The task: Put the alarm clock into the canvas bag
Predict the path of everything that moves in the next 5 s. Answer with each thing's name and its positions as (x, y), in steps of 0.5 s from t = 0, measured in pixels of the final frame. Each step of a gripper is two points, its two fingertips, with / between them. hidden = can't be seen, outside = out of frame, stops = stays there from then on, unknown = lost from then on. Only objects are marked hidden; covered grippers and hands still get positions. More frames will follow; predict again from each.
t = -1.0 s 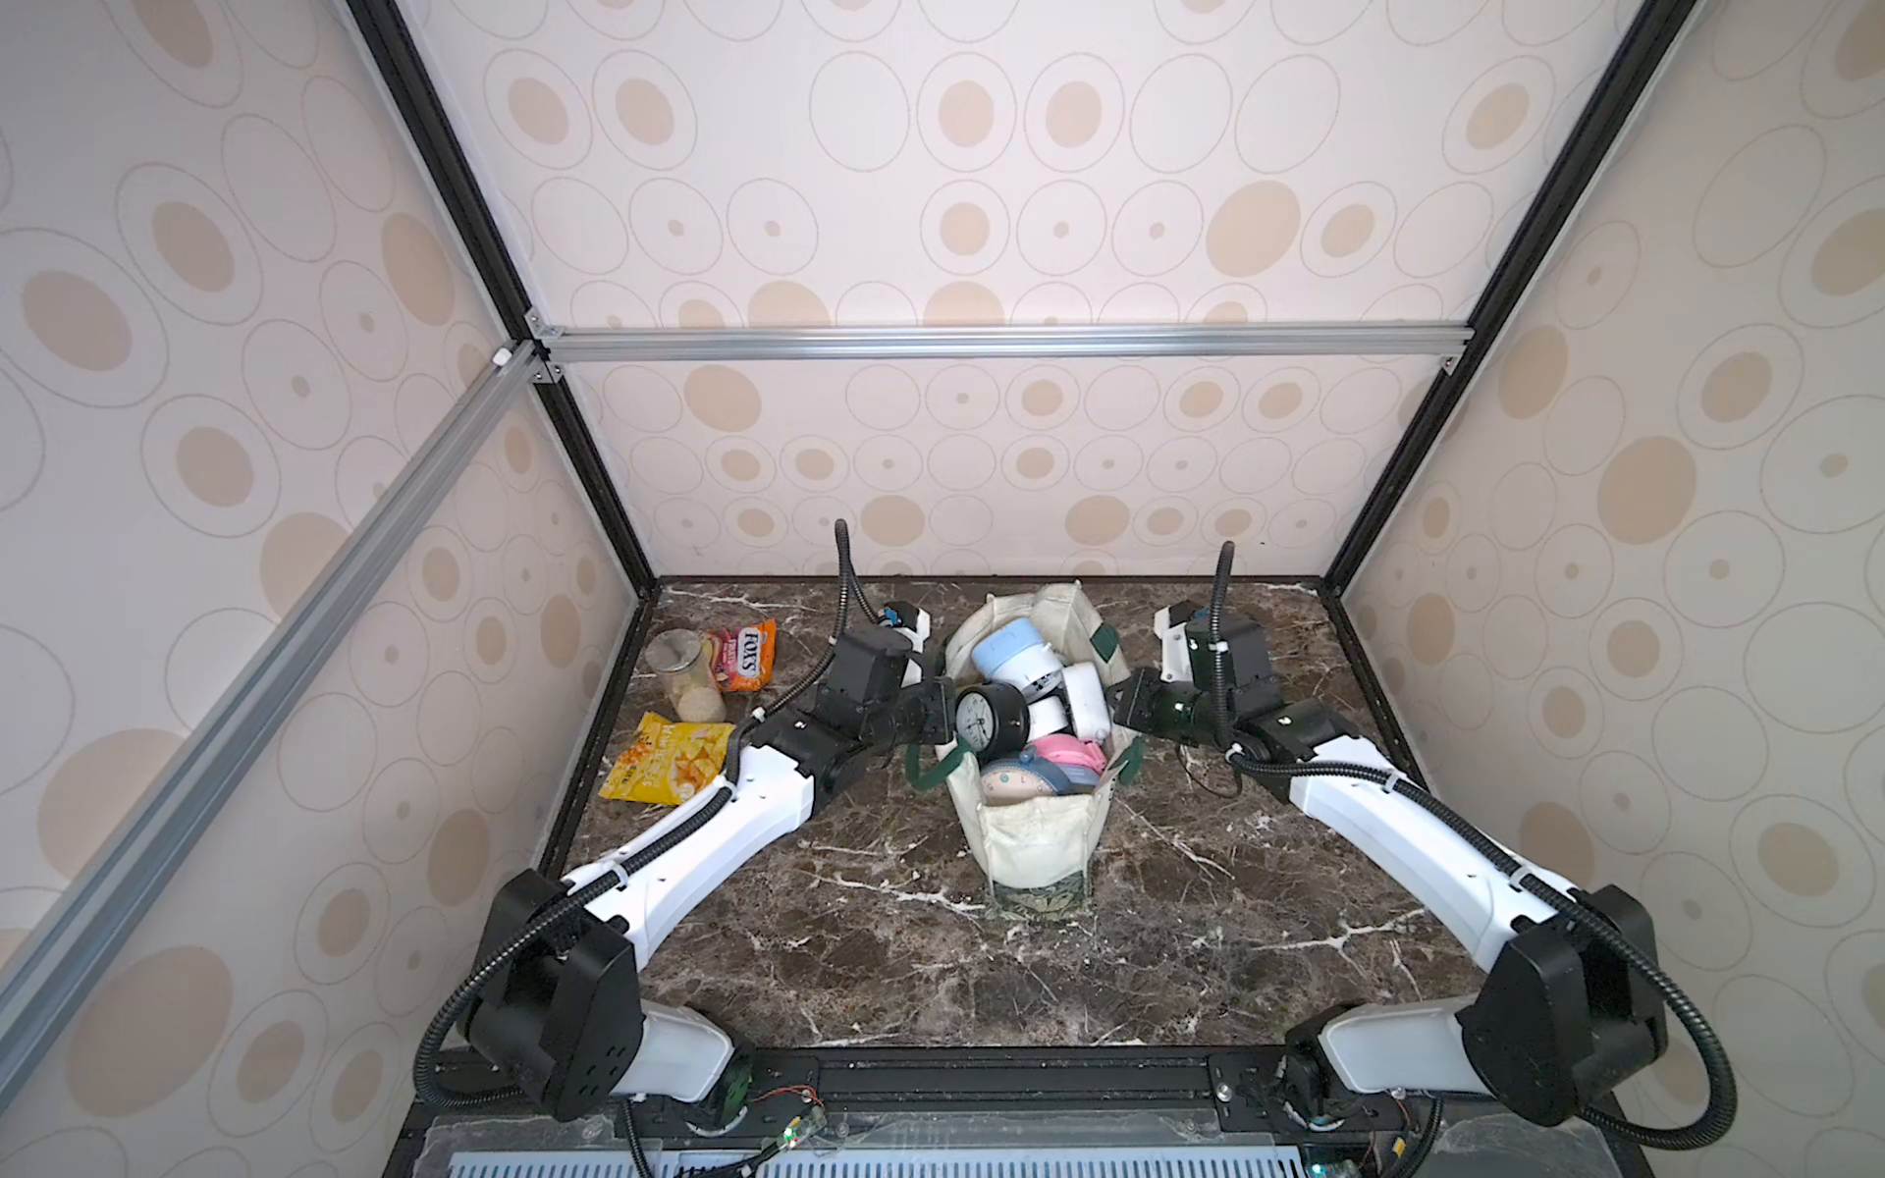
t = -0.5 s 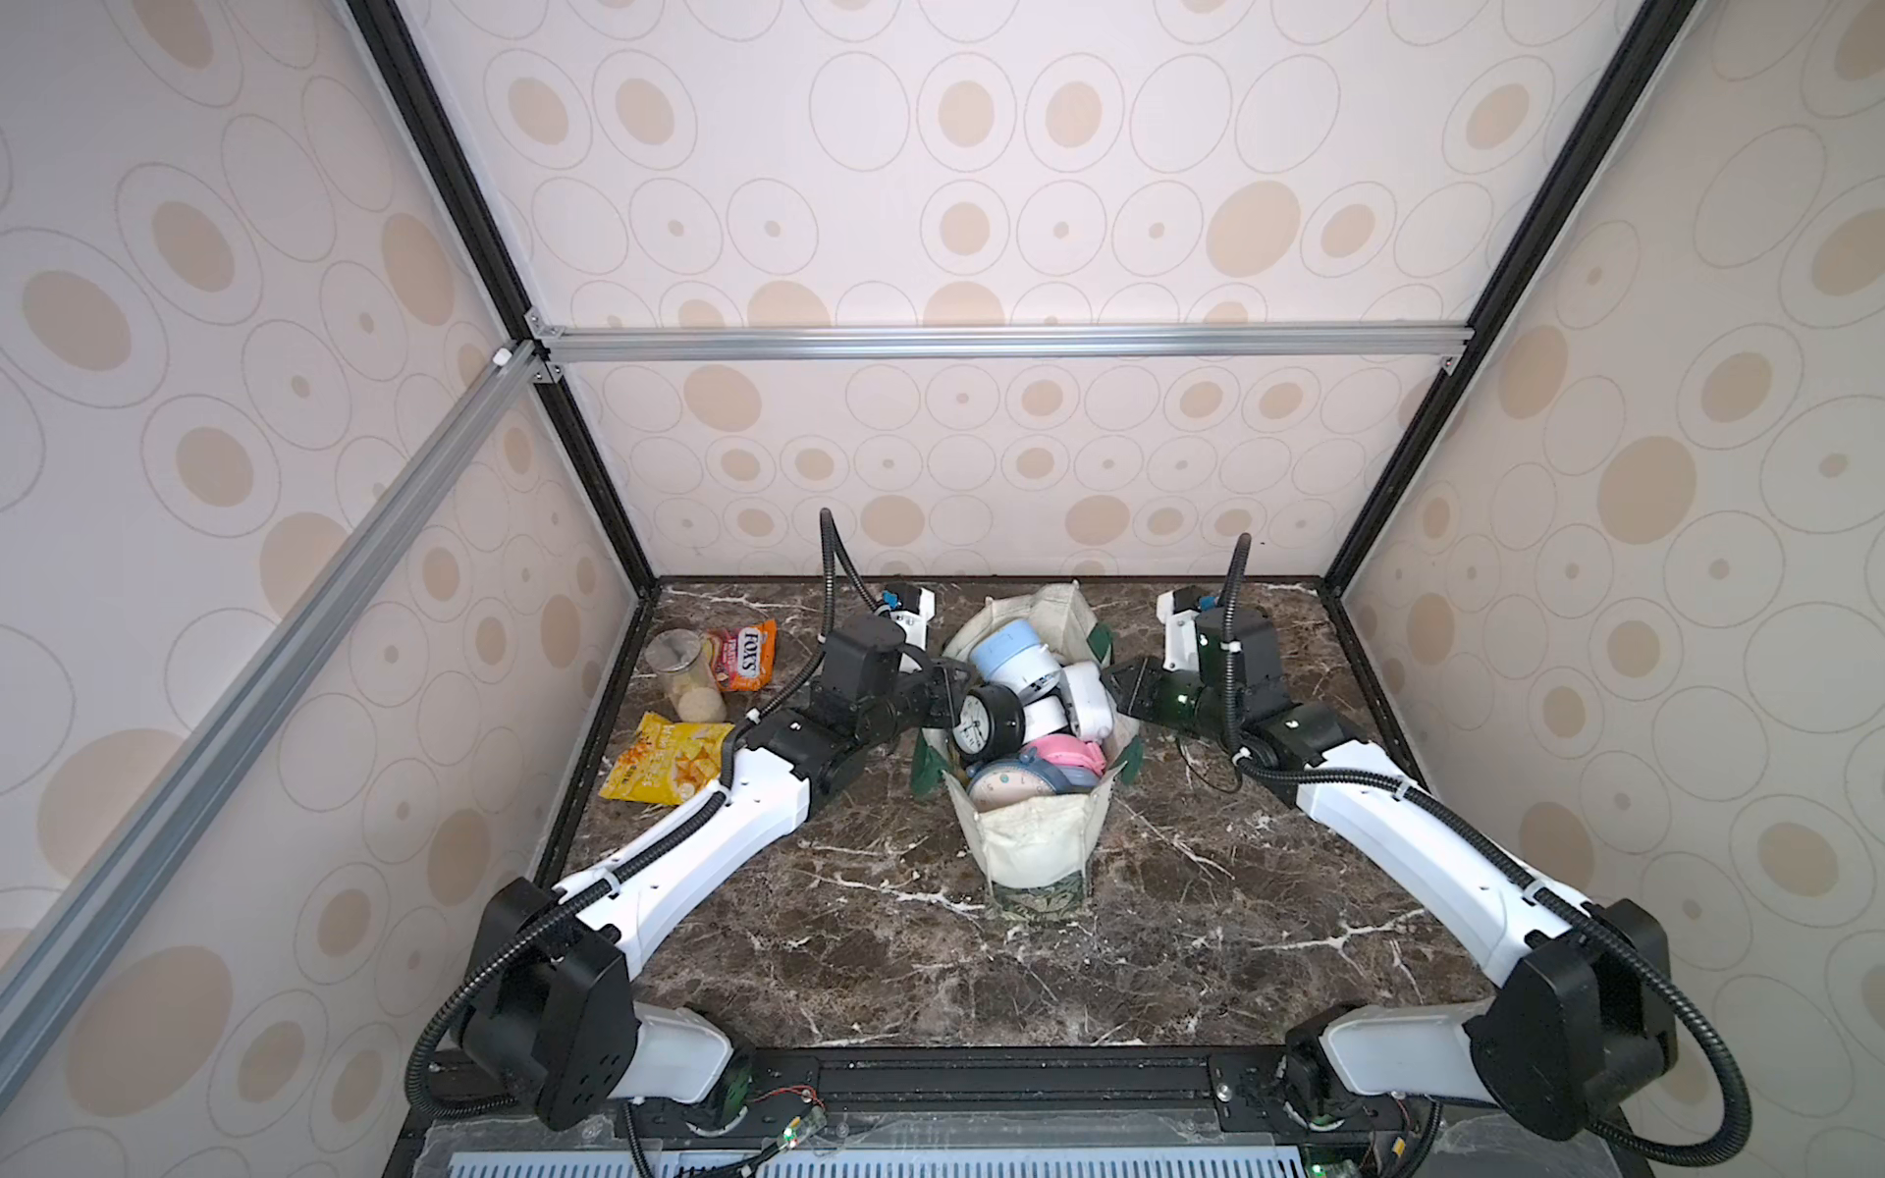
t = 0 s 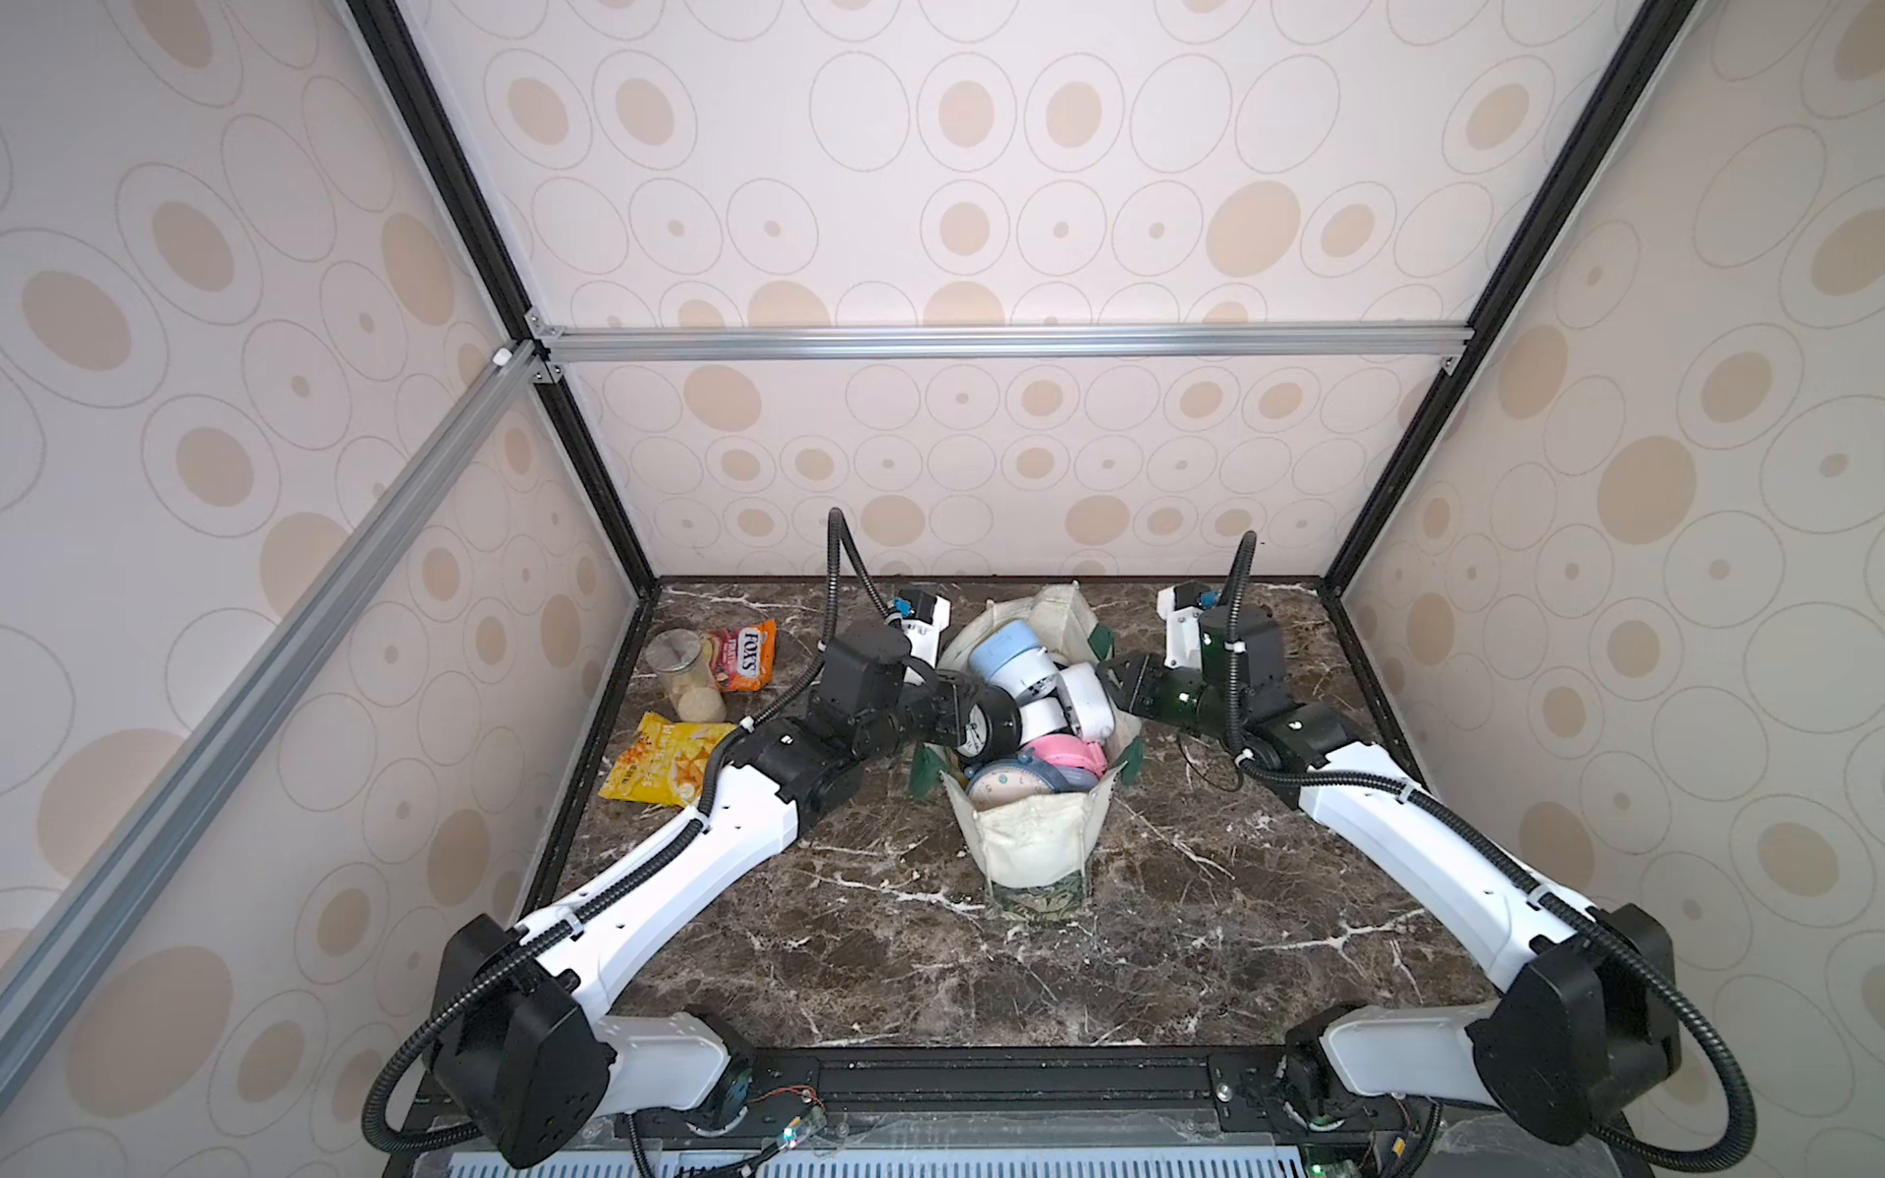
robot's left gripper: (974, 684)/(985, 686) (1000, 717)/(1008, 718) (1001, 682)/(1023, 687) (834, 642)/(914, 650) (728, 750)/(810, 733) (705, 727)/(784, 714) (693, 753)/(770, 740) stops
robot's right gripper: (1097, 669)/(1112, 674) (1099, 671)/(1115, 676) (1095, 660)/(1137, 671) (1172, 657)/(1244, 663) (1235, 721)/(1315, 739) (1242, 725)/(1315, 750) (1242, 734)/(1315, 757) (1232, 744)/(1304, 762) (1204, 741)/(1275, 747) stops

